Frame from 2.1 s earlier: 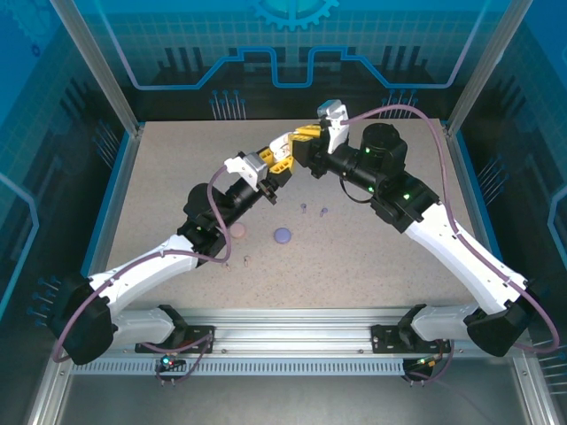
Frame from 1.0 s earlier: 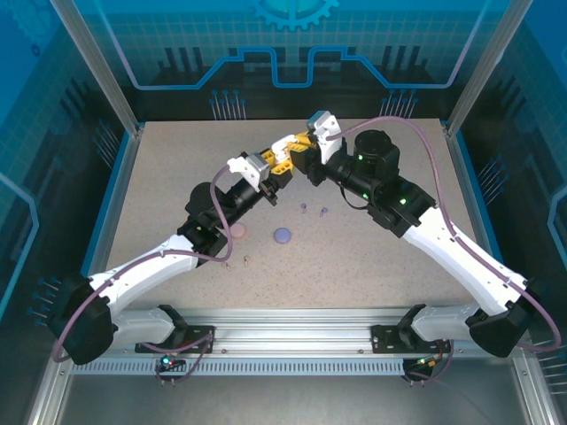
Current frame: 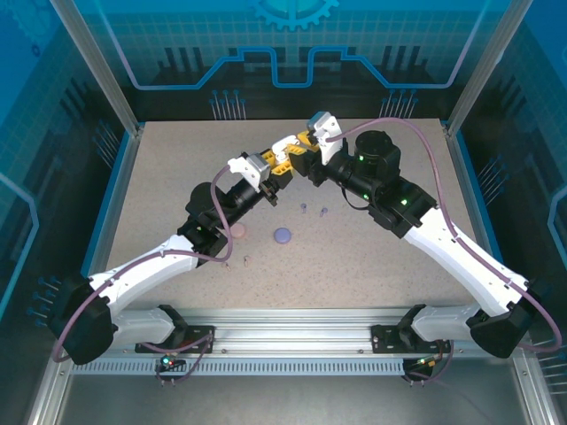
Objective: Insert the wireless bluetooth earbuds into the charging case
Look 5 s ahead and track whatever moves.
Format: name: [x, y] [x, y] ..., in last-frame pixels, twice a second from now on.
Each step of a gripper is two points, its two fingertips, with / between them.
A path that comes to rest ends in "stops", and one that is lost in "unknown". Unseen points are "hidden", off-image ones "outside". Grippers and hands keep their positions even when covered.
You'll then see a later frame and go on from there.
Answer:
white charging case: [285, 149] [287, 150] [288, 151] [288, 152] [289, 159] [290, 165] [290, 168] [293, 170] [296, 170] [298, 171] [300, 174]
white earbud: [291, 147] [294, 149] [296, 151] [297, 152] [298, 159] [298, 165] [299, 168] [302, 170] [305, 170] [307, 171] hidden
robot's left gripper: [287, 152]/[293, 158] [288, 152]/[294, 158] [289, 153]/[295, 159] [289, 151]/[294, 157] [288, 151]/[294, 157] [291, 167]/[296, 173] [292, 169]/[297, 175] [296, 172]/[300, 178] [297, 172]/[301, 179] [299, 171]/[304, 178] [302, 173]/[307, 180]
robot's right gripper: [290, 147]/[300, 138] [291, 152]/[302, 141] [292, 159]/[306, 145] [299, 170]/[320, 149] [318, 130]/[344, 119] [308, 109]/[309, 109] [288, 140]/[288, 140] [299, 156]/[299, 155] [308, 146]/[308, 146] [294, 139]/[294, 139] [298, 158]/[298, 158]

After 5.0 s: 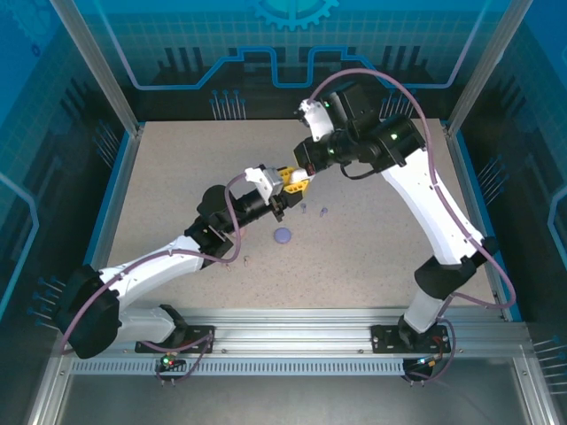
white charging case: [300, 174] [304, 175] [330, 181] hidden hidden hidden [379, 213] hidden hidden [379, 213] [379, 213]
robot's left gripper: [302, 173]/[307, 180] [304, 173]/[308, 179] [329, 182]/[333, 185] [372, 204]/[377, 205] [376, 214]/[381, 213] [358, 215]/[384, 209] [315, 188]/[347, 185] [257, 175]/[291, 171] [198, 177]/[226, 160] [190, 185]/[213, 163] [201, 185]/[223, 165]
robot's right gripper: [297, 158]/[297, 158] [328, 155]/[338, 153] [377, 181]/[399, 190] [410, 179]/[430, 194] [409, 173]/[427, 188] [406, 172]/[424, 188] [399, 187]/[418, 203] [349, 209]/[373, 218] [297, 212]/[322, 217] [271, 223]/[295, 226] [273, 234]/[296, 236]

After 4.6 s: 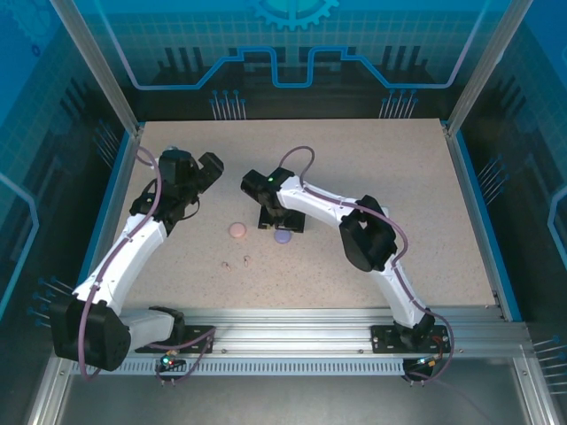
round purple charging case: [282, 236] [282, 236] [281, 236] [283, 235] [289, 231] [310, 212] [327, 198] stops
robot's left gripper: [191, 185]/[214, 163] [203, 185]/[225, 165] [212, 187]/[233, 169] [214, 191]/[235, 173] [224, 209]/[247, 193] [259, 208]/[279, 196] [295, 206]/[308, 199] [312, 201]/[321, 197] [317, 201]/[324, 198] stops
robot's right gripper: [272, 227]/[296, 229] [273, 235]/[295, 236] [273, 236]/[290, 237] [274, 236]/[291, 237] [288, 231]/[302, 233] [317, 198]/[330, 206] [323, 192]/[331, 204] [319, 192]/[327, 205] stops

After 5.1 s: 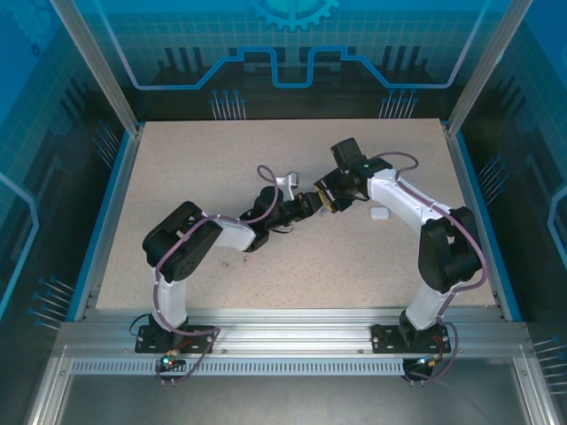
round purple charging case: [324, 198] [323, 199] [315, 194] [315, 201] [313, 198] [314, 193] [316, 191] [317, 191] [318, 190] [318, 189] [321, 184]
robot's right gripper: [319, 191]/[327, 204] [337, 170]/[349, 191] [330, 190]/[344, 196] [321, 193]/[332, 196] [322, 200]/[332, 204] [329, 199]/[336, 200] [328, 198]/[333, 199] [325, 196]/[330, 197] [323, 194]/[327, 195] [323, 191]/[324, 192] [326, 186]/[326, 186]

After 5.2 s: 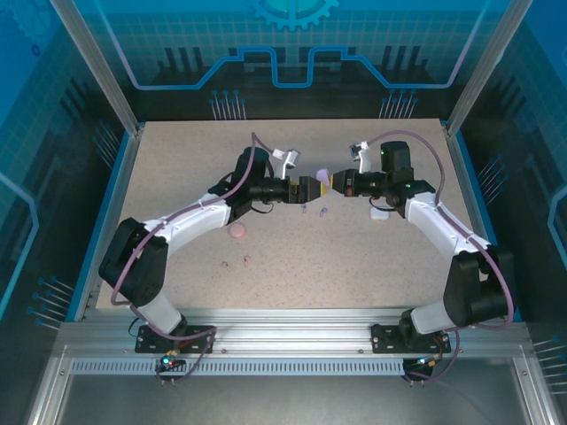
round purple charging case: [323, 181] [323, 182] [316, 192] [313, 196] [313, 195] [313, 195] [310, 195] [307, 196] [301, 192] [286, 171] [272, 150]
robot's left gripper: [308, 191]/[325, 190] [298, 165]/[318, 176] [302, 187]/[314, 193] [306, 191]/[313, 195] [306, 196]/[312, 199] [309, 195]/[313, 197] [311, 196]/[314, 197] [312, 199]/[314, 199] [298, 198]/[300, 199] [279, 170]/[283, 172] [271, 154]/[276, 158]
robot's right gripper: [328, 181]/[329, 181] [331, 182]/[331, 182] [318, 192]/[319, 192] [319, 193]/[319, 193] [319, 191]/[319, 191] [319, 191]/[319, 191] [319, 191]/[320, 190] [319, 189]/[324, 186] [333, 166]/[347, 163] [333, 179]/[349, 182] [312, 188]/[328, 189]

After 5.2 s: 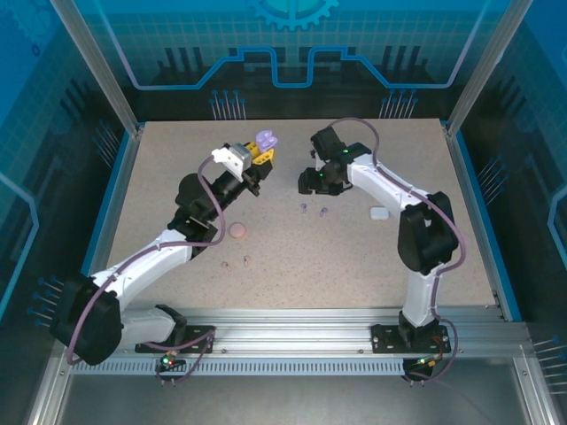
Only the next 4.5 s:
round purple charging case: [266, 142] [262, 139] [258, 136] [256, 135] [257, 135] [257, 135] [260, 136] [266, 139] [275, 142] [279, 144]
purple earbud: [304, 207] [304, 207] [304, 207] [304, 207] [304, 207] [304, 207] hidden hidden hidden [283, 140]
robot's left gripper: [266, 145]/[271, 150] [258, 137]/[264, 141] [257, 137]/[263, 141] [257, 137]/[263, 141] [258, 137]/[264, 141] [258, 137]/[264, 141] [258, 138]/[264, 142] [266, 142]/[271, 146] [275, 144]/[281, 149] [280, 148]/[286, 153]
robot's right gripper: [304, 190]/[320, 191] [298, 198]/[312, 197] [296, 202]/[309, 201] [299, 208]/[309, 207] [299, 207]/[308, 206] [301, 207]/[304, 207] [306, 204]/[308, 204] [315, 150]/[317, 151] [328, 112]/[331, 112] [293, 129]/[295, 128]

